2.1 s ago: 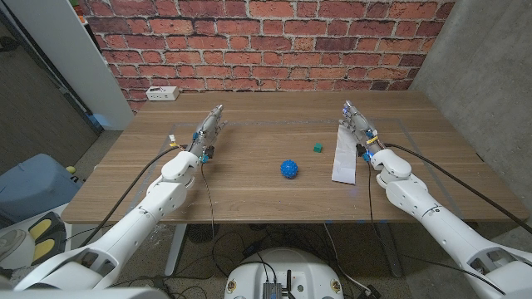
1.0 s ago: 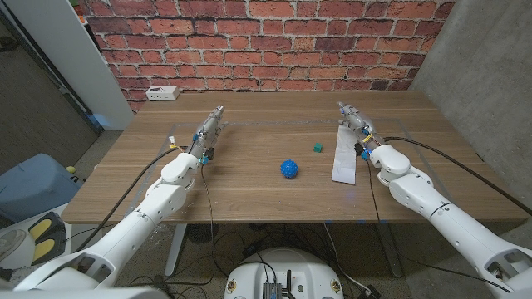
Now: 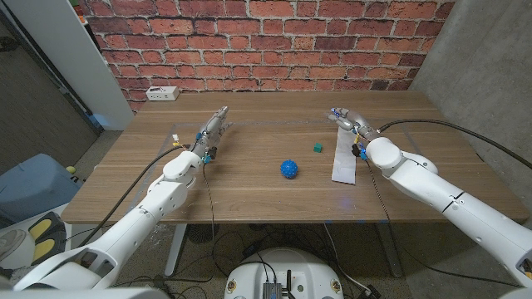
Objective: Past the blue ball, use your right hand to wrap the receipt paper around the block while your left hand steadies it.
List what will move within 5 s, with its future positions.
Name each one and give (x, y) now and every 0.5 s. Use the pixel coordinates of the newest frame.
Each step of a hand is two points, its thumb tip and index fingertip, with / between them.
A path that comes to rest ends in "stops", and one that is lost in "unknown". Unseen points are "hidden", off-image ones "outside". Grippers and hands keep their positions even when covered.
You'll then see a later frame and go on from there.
small green block: (318, 148) (318, 148) (318, 148) (318, 148) (318, 148) (318, 148) (318, 147) (319, 145) (320, 142) (327, 143) (336, 146)
right robot hand: (329, 117)/(332, 110) (322, 124)/(325, 115) (319, 130)/(322, 120) (317, 137)/(320, 127) (316, 143)/(319, 133) (315, 149)/(317, 139) (315, 149)/(317, 143) (316, 147)/(319, 141) (318, 145)/(321, 138) (324, 145)/(328, 139) (334, 148)/(337, 142)

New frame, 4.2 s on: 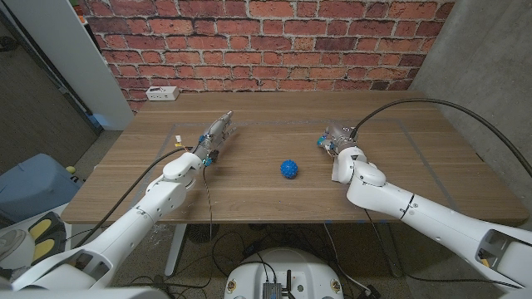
small green block: (321, 141) (330, 144) (340, 147) (347, 150) stops
left robot hand: (229, 118)/(232, 112) (231, 117)/(234, 111) (233, 117)/(237, 110) (235, 117)/(239, 110) (236, 118)/(240, 111) (239, 117)/(243, 111) (245, 116)/(249, 110) (269, 115)/(268, 109) (288, 124)/(286, 115) (301, 134)/(301, 125) (313, 145)/(315, 135)
right robot hand: (318, 144)/(322, 137) (328, 146)/(331, 140) (337, 149)/(341, 143) (344, 152)/(348, 146) (343, 154)/(347, 148) (340, 154)/(347, 147) (338, 151)/(347, 141) (340, 140)/(347, 133) (345, 136)/(354, 130) (347, 134)/(354, 128) (347, 132)/(354, 127)

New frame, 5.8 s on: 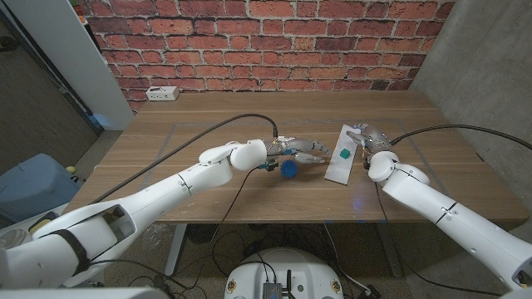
left robot hand: (324, 161)/(328, 154) (326, 169)/(333, 163) (325, 173)/(334, 168) (325, 174)/(335, 171) (324, 174)/(333, 170) stops
right robot hand: (347, 132)/(354, 126) (350, 131)/(359, 124) (353, 131)/(362, 124) (355, 131)/(363, 125) (356, 132)/(363, 126) (355, 133)/(361, 128) (352, 134)/(358, 129) (348, 133)/(354, 129) (351, 127)/(356, 123) (354, 122)/(357, 118) (354, 118)/(358, 113)

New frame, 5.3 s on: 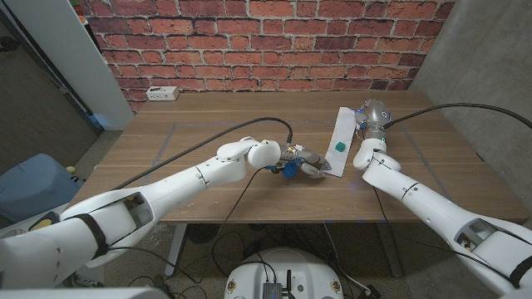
white receipt paper: (341, 142) (341, 145) (340, 148) (340, 149) (340, 151) stops
left robot hand: (323, 175)/(331, 169) (327, 175)/(332, 168) (327, 175)/(332, 167) (327, 174)/(332, 167) (327, 174)/(332, 167) (327, 173)/(332, 166) (327, 172)/(332, 165) (328, 166)/(332, 160) (329, 159)/(333, 149) (332, 163)/(335, 153) (333, 169)/(339, 157)
right robot hand: (355, 115)/(358, 110) (352, 119)/(355, 114) (349, 123)/(352, 119) (347, 129)/(350, 125) (347, 136)/(349, 131) (346, 143)/(349, 137) (345, 150)/(347, 144) (343, 155)/(346, 149) (341, 154)/(344, 149) stops

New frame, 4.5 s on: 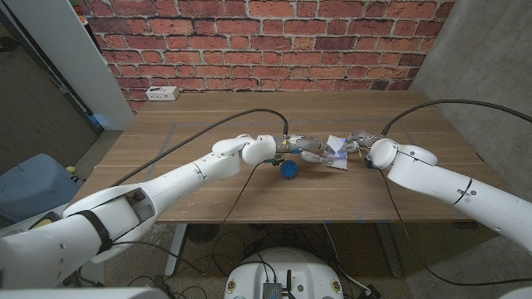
left robot hand: (332, 163)/(335, 153) (333, 169)/(339, 157) (336, 171)/(340, 165) stops
right robot hand: (339, 152)/(343, 147) (339, 151)/(343, 145) (339, 150)/(344, 144) (337, 146)/(348, 137) (347, 131)/(342, 124) (344, 136)/(339, 127) (342, 140)/(337, 131) (339, 145)/(334, 135) (338, 145)/(332, 137) stops

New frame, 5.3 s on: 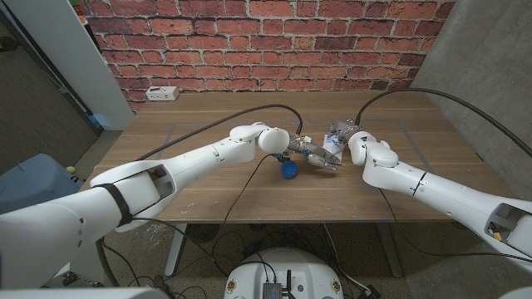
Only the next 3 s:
left robot hand: (335, 169)/(340, 162) (336, 169)/(340, 161) (336, 169)/(340, 160) (333, 156)/(337, 148) (334, 144)/(338, 134) (327, 132)/(329, 122) (314, 120)/(313, 109)
right robot hand: (336, 142)/(328, 136) (335, 140)/(328, 130) (331, 135)/(329, 125) (333, 126)/(332, 118) (337, 121)/(335, 113) (340, 117)/(339, 108) (343, 113)/(342, 103)

